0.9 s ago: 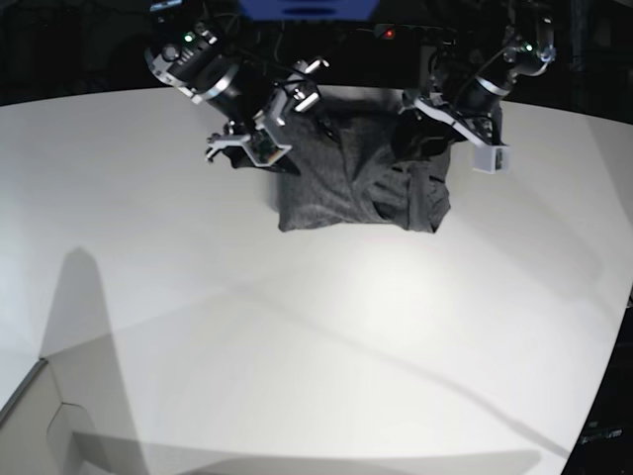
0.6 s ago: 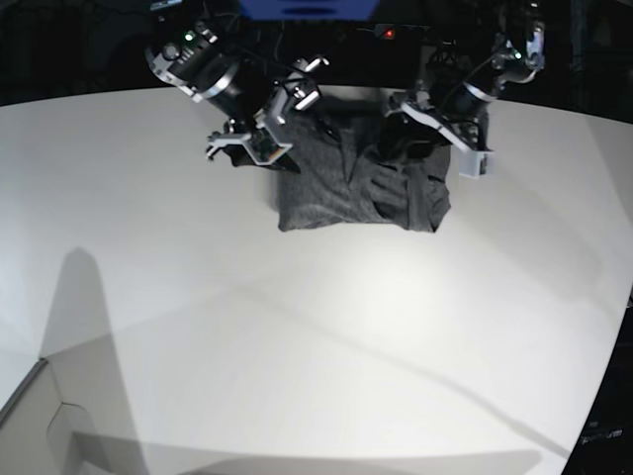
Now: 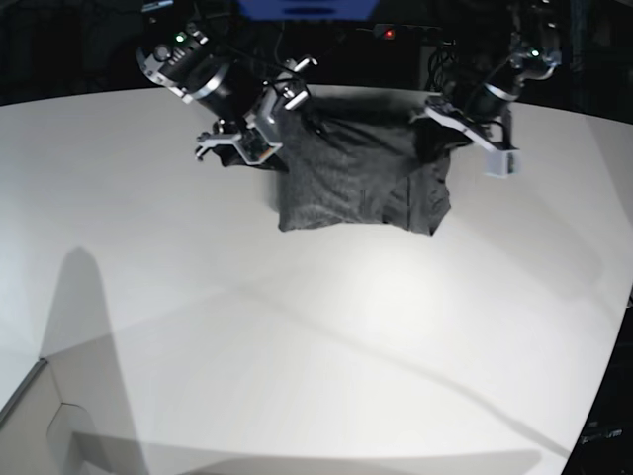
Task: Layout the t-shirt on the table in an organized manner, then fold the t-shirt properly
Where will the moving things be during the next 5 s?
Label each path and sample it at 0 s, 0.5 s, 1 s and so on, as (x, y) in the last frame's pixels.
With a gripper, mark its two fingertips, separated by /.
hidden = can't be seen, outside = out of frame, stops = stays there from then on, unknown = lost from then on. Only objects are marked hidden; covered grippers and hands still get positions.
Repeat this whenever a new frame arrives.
dark grey t-shirt: (362, 168) (374, 163) (376, 162) (375, 163) (375, 163) (374, 163) (367, 163) (342, 163) (314, 179) (289, 192) (288, 201)
robot's left gripper: (419, 157)/(418, 157) (461, 155)/(459, 156) (461, 144)/(456, 146) (479, 158)/(450, 163) (474, 187)/(448, 195) (453, 180)/(415, 187) (432, 187)/(396, 194) (388, 189)/(379, 190) (328, 218)/(321, 213) (279, 249)/(277, 240) (273, 254)/(270, 241)
robot's right gripper: (325, 136)/(290, 163) (326, 137)/(292, 164) (326, 136)/(292, 164) (326, 136)/(292, 163) (325, 136)/(291, 163) (325, 138)/(290, 166) (321, 138)/(287, 166) (279, 156)/(243, 180) (198, 170)/(160, 184) (144, 160)/(106, 164) (141, 150)/(103, 154)

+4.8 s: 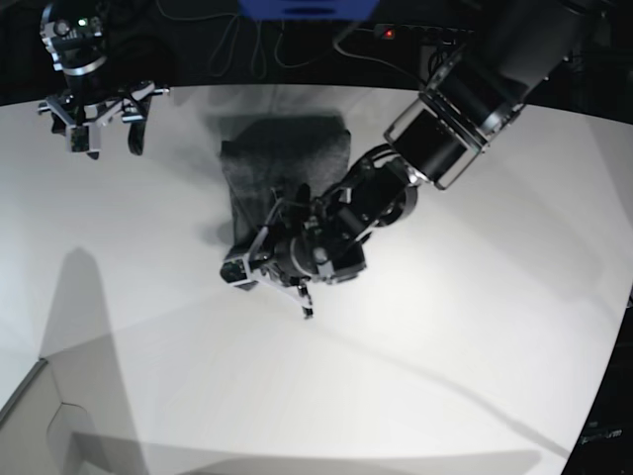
dark grey t-shirt: (287, 194) (290, 212) (291, 219) (291, 219) (291, 217) (291, 212) (291, 208) stops
robot's left gripper: (271, 249)/(269, 240) (284, 283)/(278, 261) (283, 320)/(277, 297) (403, 347)/(389, 328) (557, 237)/(539, 228) (577, 220)/(558, 213) (572, 220)/(554, 213) (572, 211)/(553, 204) (587, 180)/(568, 174) (584, 90)/(584, 90) (513, 41)/(513, 41)
robot's right gripper: (140, 149)/(103, 153) (142, 150)/(105, 153) (152, 147)/(114, 153) (195, 163)/(157, 173) (252, 193)/(251, 194) (269, 155)/(268, 156) (261, 207)/(260, 208) (271, 185)/(270, 186) (279, 240)/(278, 240) (169, 169)/(168, 169) (99, 58)/(99, 57)

